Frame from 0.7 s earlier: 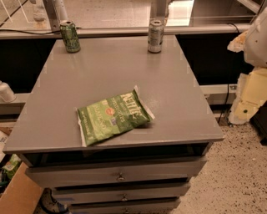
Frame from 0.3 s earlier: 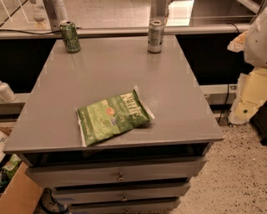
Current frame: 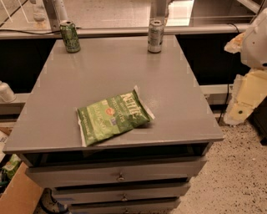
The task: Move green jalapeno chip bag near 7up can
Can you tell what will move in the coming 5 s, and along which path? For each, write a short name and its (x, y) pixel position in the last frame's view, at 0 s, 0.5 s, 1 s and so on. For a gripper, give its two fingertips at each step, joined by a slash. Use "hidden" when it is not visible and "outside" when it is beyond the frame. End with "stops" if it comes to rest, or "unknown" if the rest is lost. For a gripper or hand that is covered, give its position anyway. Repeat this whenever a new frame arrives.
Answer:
green jalapeno chip bag: (113, 117) (113, 117) (113, 117) (113, 117) (113, 117) (113, 117) (113, 117) (112, 117) (109, 118) (109, 116) (119, 108)
robot gripper with yellow fingers: (228, 122)/(225, 48) (195, 126)/(199, 57) (161, 132)/(170, 66) (140, 136)/(153, 75) (131, 137)/(147, 79) (130, 136)/(147, 81) (128, 136)/(147, 83) (124, 133)/(142, 89) (121, 127)/(134, 102) (128, 116)/(136, 104) (138, 105)/(146, 95)

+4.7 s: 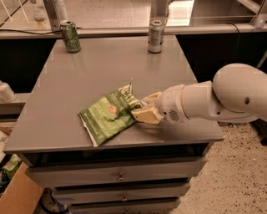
green jalapeno chip bag: (112, 115) (122, 104) (132, 94) (145, 81) (164, 60) (171, 51) (172, 49) (171, 51) (169, 52) (163, 54) (161, 56)
robot gripper with yellow fingers: (131, 112)/(140, 102) (141, 101)/(149, 91) (150, 89)/(158, 81) (162, 75)/(170, 69) (180, 58)/(187, 53) (186, 48)/(192, 43) (186, 47)/(192, 42) (185, 49)/(190, 44) (184, 52)/(188, 46) (176, 56)/(187, 45) (167, 66)/(197, 38)

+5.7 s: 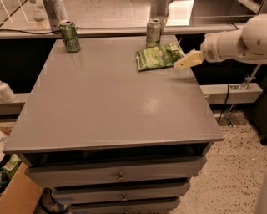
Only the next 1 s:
robot gripper with yellow fingers: (174, 66)/(205, 36) (181, 66)/(213, 34) (192, 65)/(222, 31)

